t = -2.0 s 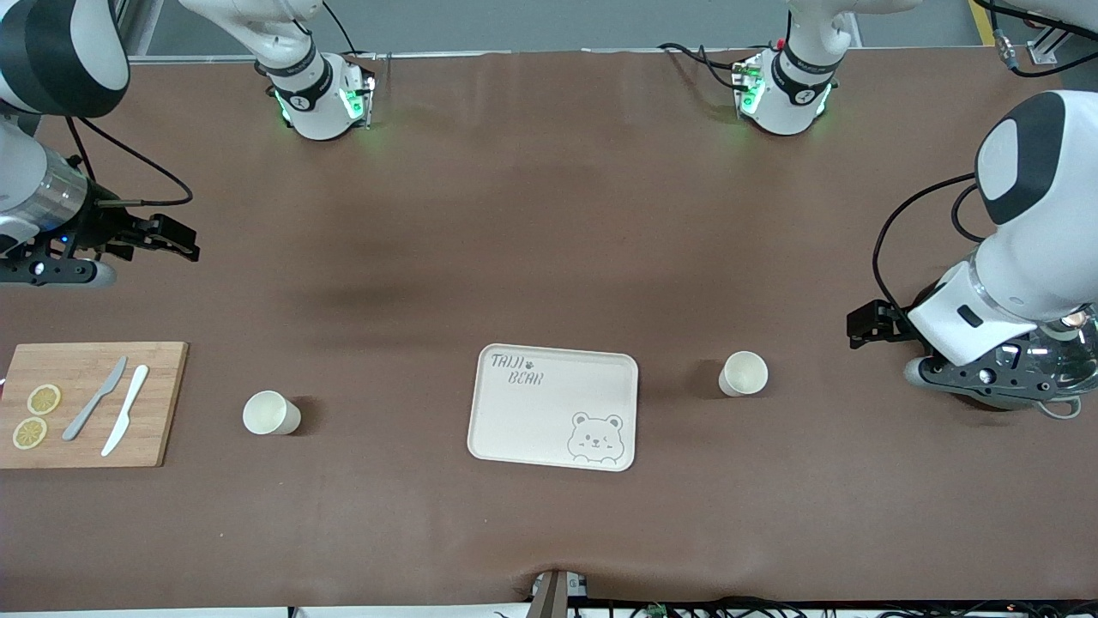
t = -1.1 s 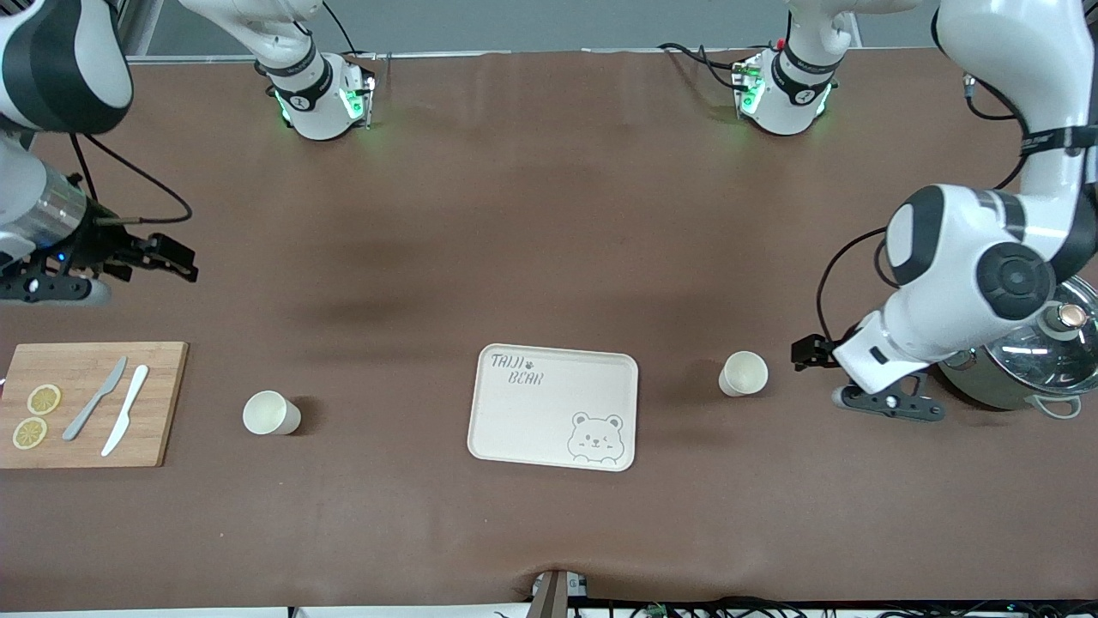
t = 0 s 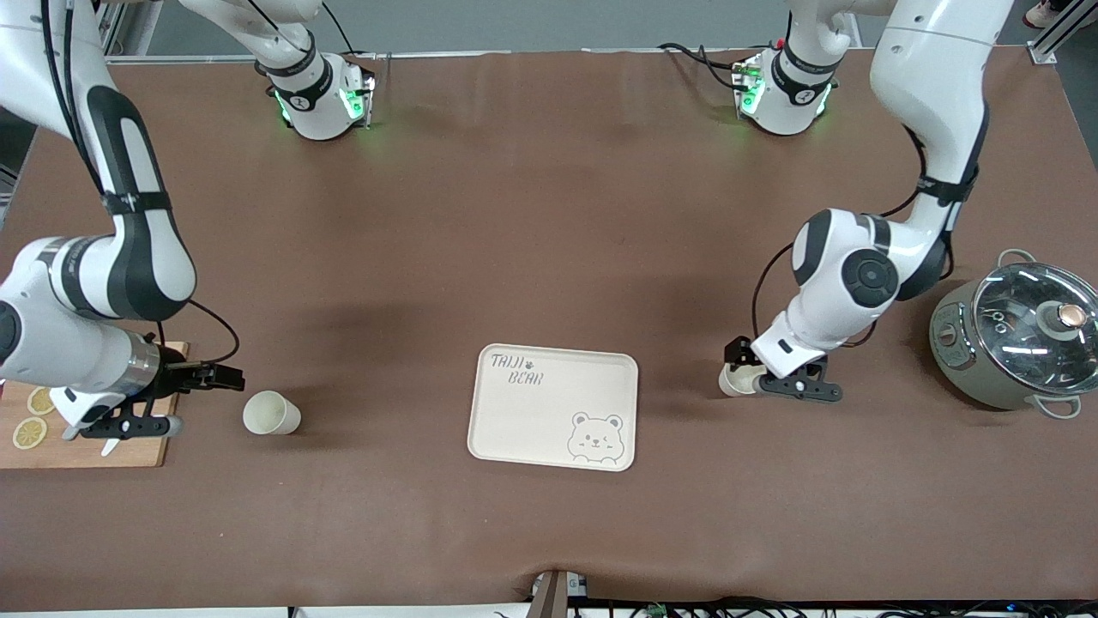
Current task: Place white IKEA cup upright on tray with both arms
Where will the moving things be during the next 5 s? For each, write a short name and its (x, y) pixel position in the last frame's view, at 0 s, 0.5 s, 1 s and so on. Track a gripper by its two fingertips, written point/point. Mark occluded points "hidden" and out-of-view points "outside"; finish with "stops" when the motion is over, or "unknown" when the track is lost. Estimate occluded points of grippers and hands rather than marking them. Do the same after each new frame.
white cup: (271, 414) (271, 414) (271, 414) (271, 414) (271, 414) (271, 414) (270, 414) (264, 417) (281, 423) (379, 418) (443, 414)
white cup: (743, 374) (743, 374) (743, 374) (743, 374) (741, 376) (733, 383) (715, 388) (661, 385) (630, 390) (619, 388) (612, 386)
robot's left gripper: (733, 368)/(781, 375) (732, 373)/(780, 380) (737, 375)/(784, 381) (737, 379)/(783, 385) (735, 379)/(777, 383) (745, 387)/(754, 388) (726, 393)/(728, 393) (664, 387)/(666, 387) (639, 394)/(641, 394) (628, 391)/(630, 391) (619, 385)/(620, 385)
robot's right gripper: (191, 387)/(240, 384) (202, 405)/(251, 402) (207, 415)/(254, 413) (212, 423)/(258, 421) (217, 423)/(262, 419) (229, 420)/(274, 416) (243, 420)/(268, 418) (252, 424)/(254, 424) (260, 421)/(262, 421) (365, 413)/(367, 413) (463, 403)/(465, 404)

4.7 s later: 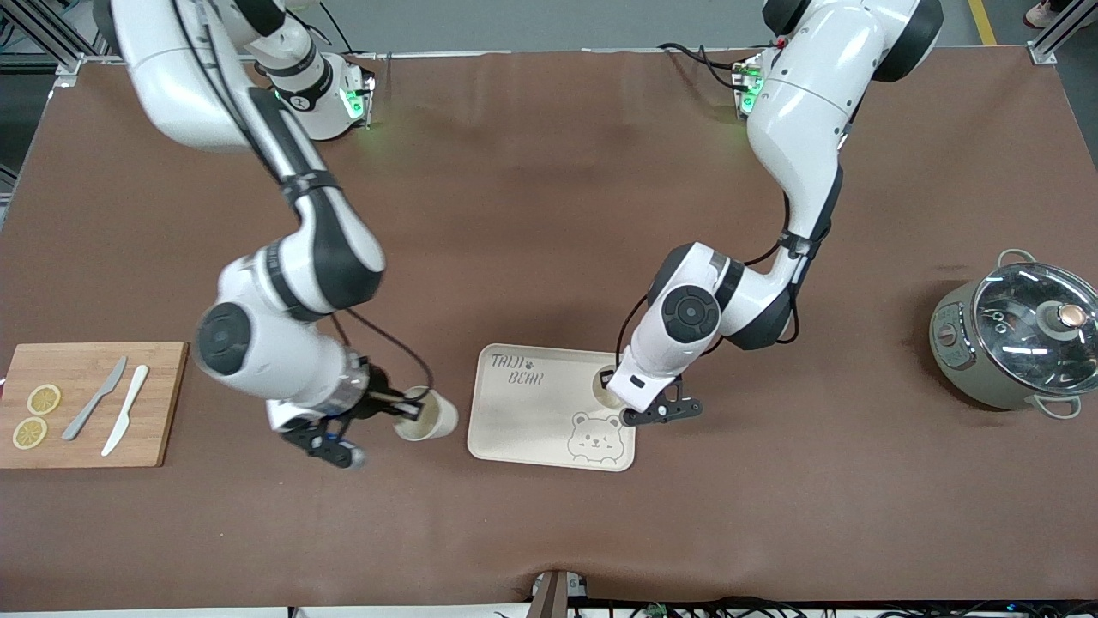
white cup: (425, 415) (456, 412) (486, 409) (511, 407) stops
robot's left gripper: (624, 389)/(626, 388) (617, 386)/(619, 386) (614, 390)/(616, 390) (600, 396)/(630, 391) (606, 393)/(652, 382) (672, 411)/(721, 402) (757, 421)/(809, 423) (786, 414)/(842, 416) (858, 333)/(925, 336) (885, 280)/(956, 284) (887, 279)/(959, 286)
robot's right gripper: (414, 410)/(416, 410) (480, 403)/(482, 404) (500, 405)/(502, 406) (494, 404)/(505, 409) (464, 394)/(508, 409) (326, 317)/(384, 336) (124, 311)/(188, 318) (100, 326)/(161, 325) (96, 312)/(150, 312) stops

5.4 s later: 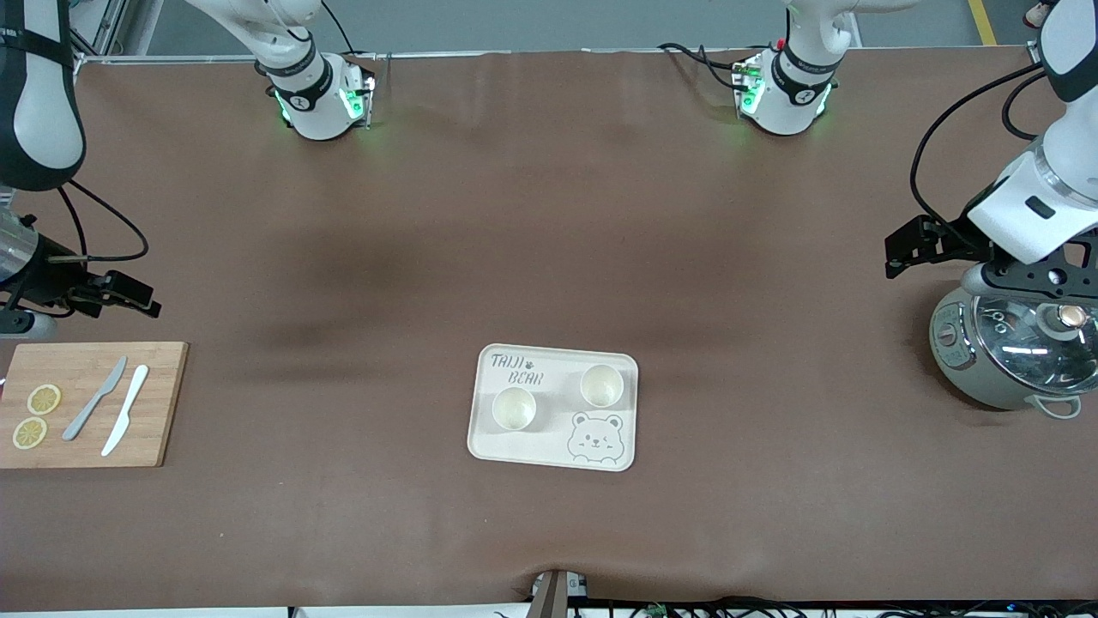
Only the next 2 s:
robot's right gripper: (102, 312)/(156, 312) (146, 313)/(204, 313) (133, 291)/(195, 291) (97, 294)/(163, 296) (34, 257)/(111, 261)

